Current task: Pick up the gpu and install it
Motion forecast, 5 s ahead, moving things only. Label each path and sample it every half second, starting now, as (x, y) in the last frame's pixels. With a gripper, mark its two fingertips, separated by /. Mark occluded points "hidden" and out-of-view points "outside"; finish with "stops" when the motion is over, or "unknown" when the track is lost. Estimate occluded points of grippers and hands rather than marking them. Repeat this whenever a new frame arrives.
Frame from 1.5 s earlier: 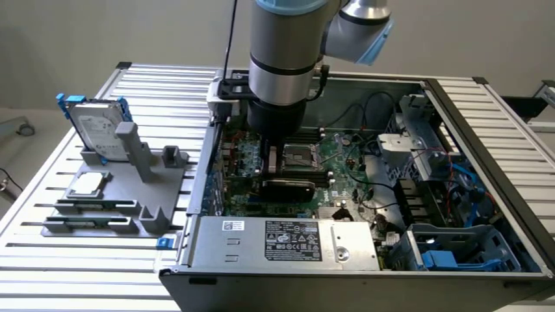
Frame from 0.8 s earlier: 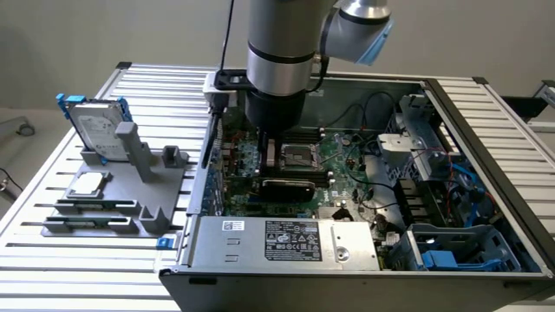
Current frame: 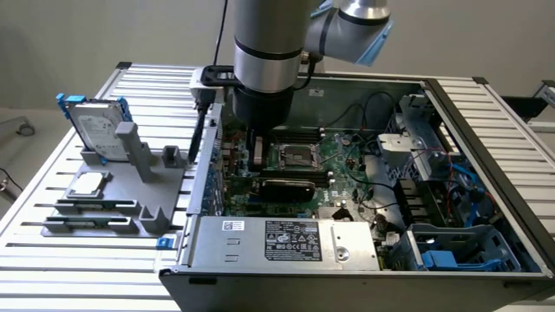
gripper: (256, 169)/(256, 169) (249, 169)/(249, 169) (243, 169)/(243, 169) (242, 170)/(242, 170) (240, 173)/(240, 173) (237, 173)/(237, 173) (234, 173)/(234, 173) (233, 172)/(233, 172) (232, 173)/(232, 173) (230, 174)/(230, 174) (228, 173)/(228, 174)

